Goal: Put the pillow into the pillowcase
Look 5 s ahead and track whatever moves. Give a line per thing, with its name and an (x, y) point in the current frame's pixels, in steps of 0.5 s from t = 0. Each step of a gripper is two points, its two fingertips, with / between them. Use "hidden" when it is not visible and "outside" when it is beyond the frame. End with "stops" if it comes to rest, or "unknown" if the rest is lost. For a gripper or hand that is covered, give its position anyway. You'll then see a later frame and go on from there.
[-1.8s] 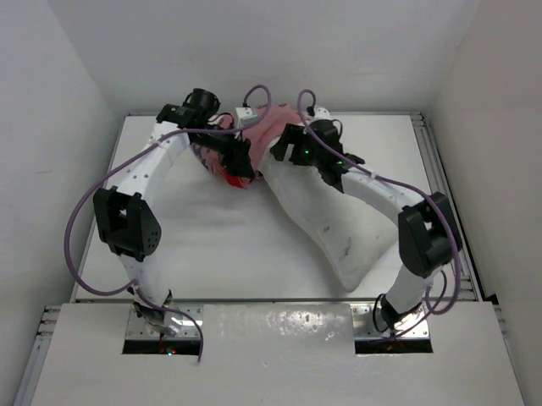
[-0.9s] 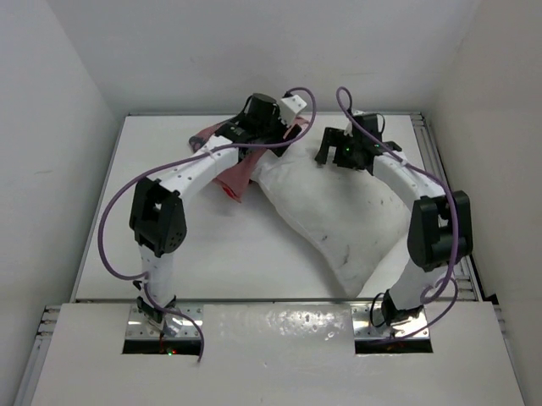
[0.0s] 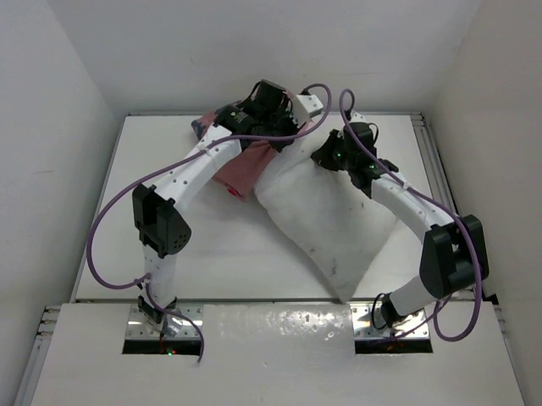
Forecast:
white pillow: (324, 206) (326, 211) (324, 211) (318, 212) (311, 214) (316, 209) (326, 201) (326, 201) (326, 201) (330, 200) (335, 186)
red and pink printed pillowcase: (244, 151) (240, 161) (239, 161) (237, 162) (235, 160) (238, 162) (241, 166) (237, 159) (237, 159) (237, 154) (235, 179)
robot's left gripper: (295, 142)/(296, 143) (257, 159)/(265, 172) (250, 158)/(251, 159) (254, 158)/(257, 163) (281, 140)/(282, 141) (285, 171)/(289, 180) (238, 166)/(240, 168) (208, 222)/(210, 254) (225, 215)/(223, 239) (240, 208)/(241, 209) (271, 188)/(272, 190)
robot's right gripper: (312, 155)/(313, 155) (311, 167)/(312, 168) (310, 168)/(310, 169) (304, 170)/(304, 170) (295, 169)/(295, 170) (300, 153)/(303, 155) (322, 158)/(323, 158) (298, 216)/(323, 199) (305, 223)/(330, 204) (311, 213)/(311, 212) (310, 162)/(310, 162)

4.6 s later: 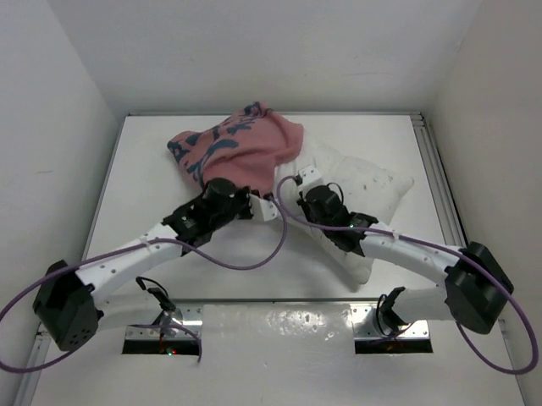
white pillow: (332, 200) (336, 183) (320, 203) (326, 219) (326, 220) (320, 222) (293, 216) (298, 224) (297, 236) (309, 223) (315, 218)
red and pink printed pillowcase: (237, 152) (234, 186) (214, 218) (212, 241) (212, 242) (211, 226) (222, 140) (235, 140) (240, 141) (245, 137) (258, 134)
robot's left gripper: (252, 193)/(252, 194) (275, 186)/(276, 188) (264, 195)/(271, 222) (261, 144)/(270, 153) (253, 174)/(272, 193) (270, 166)/(271, 167) (298, 159)/(299, 160) (275, 157)/(276, 158) (289, 143)/(290, 144) (307, 159)/(308, 161) (255, 142)/(267, 155)
robot's right gripper: (308, 204)/(309, 204) (310, 162)/(311, 162) (303, 189)/(327, 188) (318, 146)/(347, 149) (336, 174)/(364, 180) (328, 196)/(329, 196) (301, 194)/(321, 193) (302, 160)/(325, 156) (292, 191)/(292, 191) (308, 148)/(308, 148) (337, 149)/(357, 157)

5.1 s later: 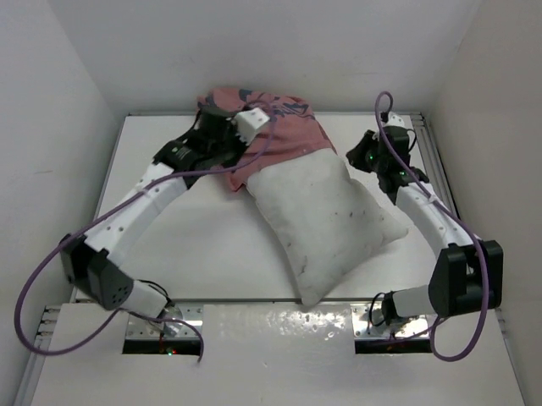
white pillow: (315, 218) (315, 218) (315, 218) (321, 218) (317, 203) (315, 188) (315, 199) (308, 202) (283, 237) stops
red and pink printed pillowcase: (261, 134) (261, 134) (261, 134) (258, 135) (252, 132) (237, 143) (227, 164) (232, 158) (222, 174) (221, 174) (220, 169)
robot's left gripper: (243, 154)/(245, 155) (219, 171)/(240, 188) (233, 181)/(236, 183) (236, 177)/(237, 178) (243, 176)/(244, 177) (293, 153)/(294, 154) (313, 147)/(314, 148) (298, 136)/(304, 161) (272, 130)/(282, 150) (258, 158)/(270, 179) (281, 155)/(282, 157)
robot's right gripper: (346, 154)/(349, 155) (294, 193)/(322, 182) (283, 206)/(311, 189) (286, 201)/(314, 180) (283, 185)/(283, 185) (299, 135)/(299, 136) (301, 144)/(302, 144) (280, 152)/(290, 152) (294, 168)/(316, 161) (289, 203)/(311, 197) (280, 195)/(280, 194)

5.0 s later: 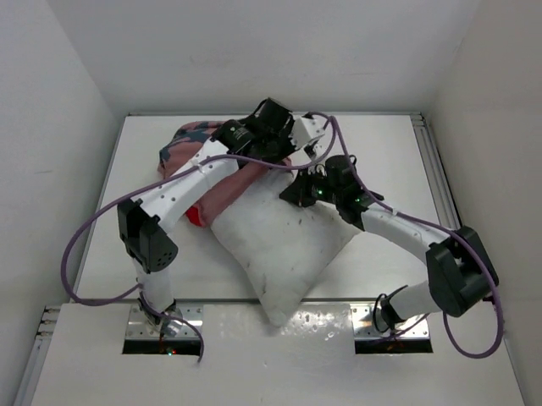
white pillow: (281, 235) (284, 223) (286, 222) (286, 222) (286, 222) (287, 221) (300, 221) (317, 210) (320, 185) (320, 158) (309, 165)
red and pink printed pillowcase: (220, 169) (250, 151) (256, 144) (256, 144) (256, 144) (257, 141) (261, 137) (261, 136) (254, 133) (229, 150) (215, 148)
robot's left gripper: (281, 155)/(282, 157) (290, 169)/(292, 175) (227, 157)/(229, 159) (203, 171)/(223, 184) (209, 167)/(210, 194) (222, 186)/(222, 188) (241, 155)/(242, 157) (256, 170)/(257, 172) (267, 143)/(268, 146) (294, 104)/(295, 107) (303, 91)/(304, 94)
robot's right gripper: (280, 195)/(280, 194) (291, 168)/(292, 169) (316, 161)/(317, 161) (318, 157)/(333, 163) (325, 180)/(345, 181) (325, 200)/(349, 201) (312, 202)/(336, 187) (286, 221)/(304, 214) (308, 144)/(308, 144) (295, 107)/(296, 108) (291, 113)/(292, 113)

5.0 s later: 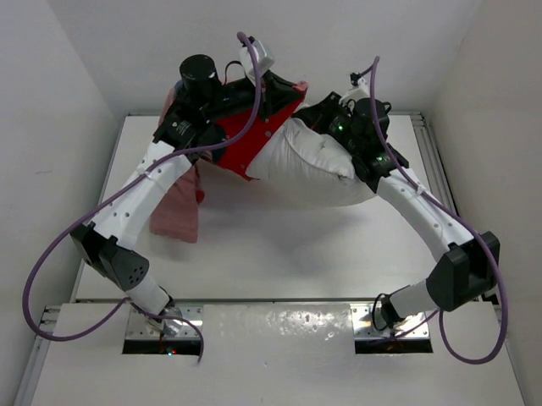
white pillow: (312, 164) (263, 189) (277, 200) (313, 194) (320, 193) (317, 191) (310, 185) (303, 180) (297, 181) (306, 192) (312, 196)
red and pink printed pillowcase: (215, 148) (213, 151) (216, 133) (229, 129) (239, 128) (238, 128) (235, 128) (232, 129) (232, 130) (235, 160) (212, 203)
robot's left gripper: (303, 91)/(304, 94) (276, 86)/(278, 87) (304, 124)/(305, 125) (337, 116)/(354, 140) (303, 104)/(311, 113) (274, 122)/(285, 131) (262, 119)/(275, 126) (245, 117)/(261, 124) (268, 121)/(269, 122) (278, 149)/(278, 151) (245, 138)/(259, 158)
robot's right gripper: (291, 113)/(292, 113) (267, 151)/(267, 152) (331, 144)/(344, 158) (345, 133)/(371, 142) (337, 160)/(359, 168) (318, 178)/(347, 179) (301, 173)/(331, 171) (301, 176)/(329, 177) (296, 175)/(297, 175) (299, 159)/(300, 159) (323, 168)/(344, 174)

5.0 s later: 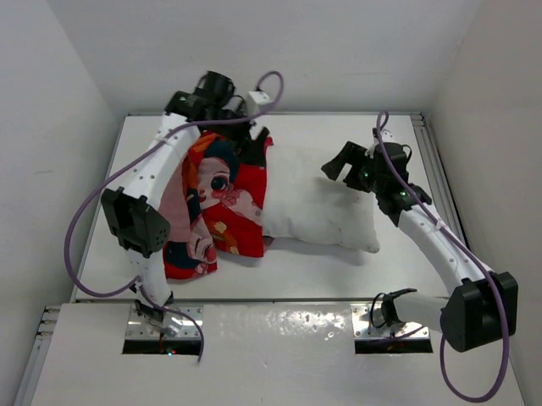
white pillow: (312, 196) (312, 196) (312, 196) (333, 201) (335, 200) (335, 200) (311, 234) (303, 245) (297, 243) (292, 242) (280, 240)
red and pink printed pillowcase: (212, 203) (210, 203) (210, 203) (207, 187) (207, 191) (208, 191) (225, 174) (230, 169) (223, 162) (218, 159) (210, 157)
robot's left gripper: (253, 143)/(266, 163) (162, 155)/(188, 173) (171, 222)/(181, 227) (125, 148)/(127, 148) (160, 95)/(190, 103) (196, 167)/(197, 168) (237, 140)/(238, 141) (253, 103)/(275, 128) (254, 180)/(266, 202) (260, 171)/(261, 173) (269, 173)/(270, 175)
robot's right gripper: (323, 167)/(344, 175) (263, 168)/(282, 167) (258, 178)/(258, 178) (290, 178)/(290, 178) (287, 166)/(311, 171) (344, 170)/(345, 170) (319, 215)/(320, 215) (300, 183)/(329, 181) (299, 211)/(327, 206) (290, 216)/(319, 210) (274, 207)/(275, 207)

